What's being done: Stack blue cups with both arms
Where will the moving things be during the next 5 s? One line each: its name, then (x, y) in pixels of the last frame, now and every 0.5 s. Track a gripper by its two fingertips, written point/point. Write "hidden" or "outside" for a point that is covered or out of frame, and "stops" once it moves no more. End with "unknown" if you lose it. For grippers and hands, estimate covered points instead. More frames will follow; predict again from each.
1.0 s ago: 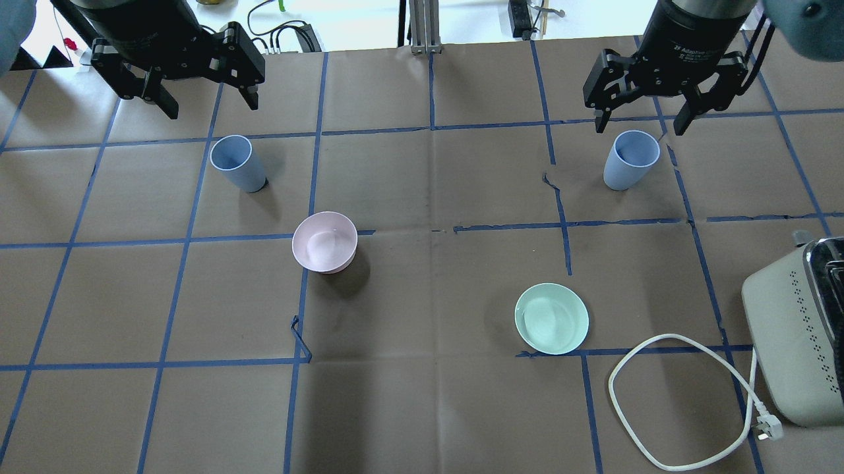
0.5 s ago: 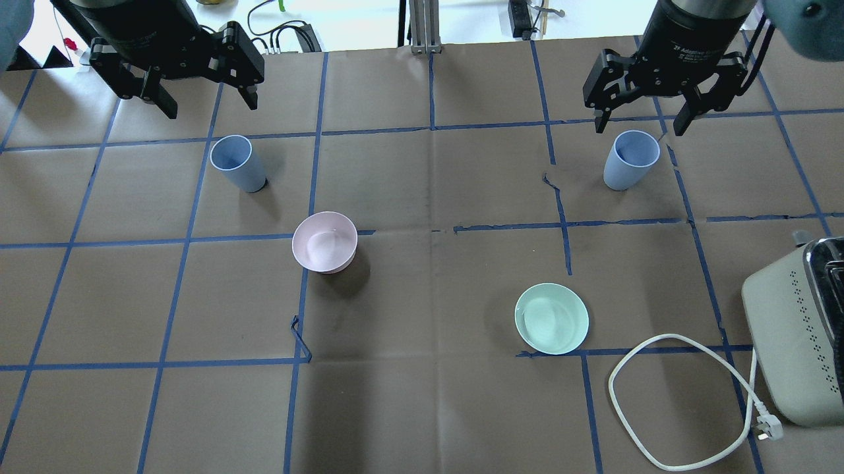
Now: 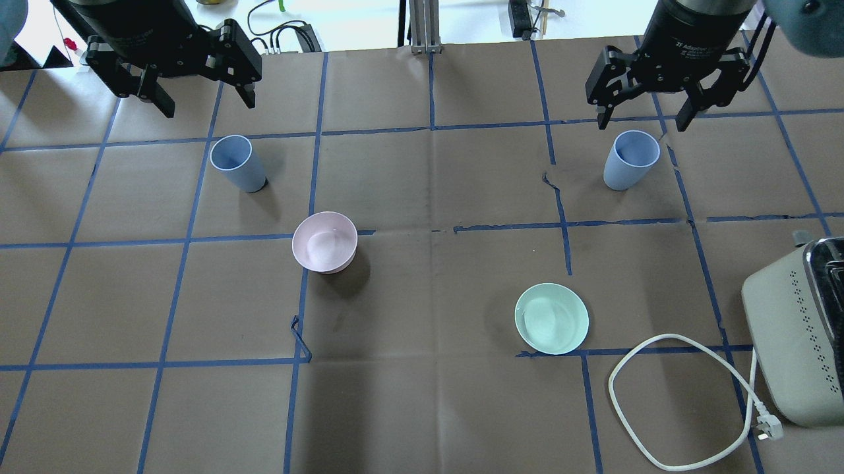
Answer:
blue cup: (239, 163) (239, 163) (239, 163) (239, 163) (239, 163) (239, 163) (240, 158) (274, 147) (353, 141) (400, 145) (429, 156)
blue cup: (630, 159) (630, 159) (630, 159) (630, 159) (630, 159) (630, 159) (630, 160) (641, 146) (671, 106) (684, 93) (687, 93)
robot's left gripper: (175, 112)/(249, 103) (156, 115)/(228, 105) (154, 114)/(218, 106) (192, 118)/(245, 112) (221, 140)/(267, 137) (242, 159)/(276, 157) (256, 156)/(263, 155) (282, 139)/(284, 139) (371, 131)/(373, 131) (423, 144)/(425, 144) (441, 154)/(444, 155)
robot's right gripper: (604, 123)/(676, 125) (669, 85)/(736, 84) (679, 95)/(737, 91) (651, 135)/(702, 131) (638, 149)/(687, 146) (633, 155)/(678, 153) (639, 159)/(668, 157) (654, 152)/(657, 152) (691, 101)/(694, 101) (722, 81)/(725, 81) (721, 84)/(724, 84)

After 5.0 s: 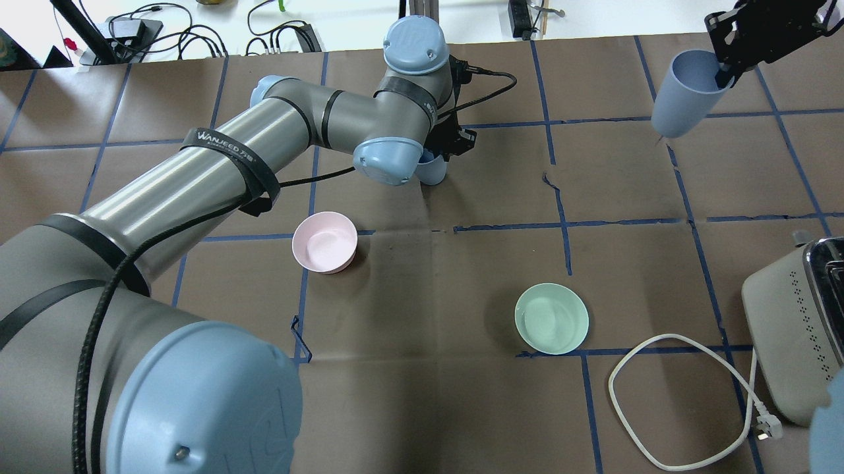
blue cup: (687, 93) (683, 88) (619, 82) (532, 84) (473, 97) (446, 116) (428, 131) (427, 140) stops
robot's left gripper: (440, 154)/(445, 155) (428, 146)/(459, 151) (391, 126)/(446, 134) (282, 119)/(348, 121) (209, 131)/(278, 127) (200, 132)/(269, 126) (199, 132)/(268, 127) stops
robot's right gripper: (720, 84)/(724, 84) (715, 80)/(718, 80) (648, 72)/(651, 72) (559, 80)/(562, 80) (471, 86)/(474, 87) (451, 106)/(454, 107) (451, 127)/(454, 128) (448, 138)/(451, 139) (447, 140)/(450, 140) (438, 132)/(456, 135) (439, 102)/(489, 113)

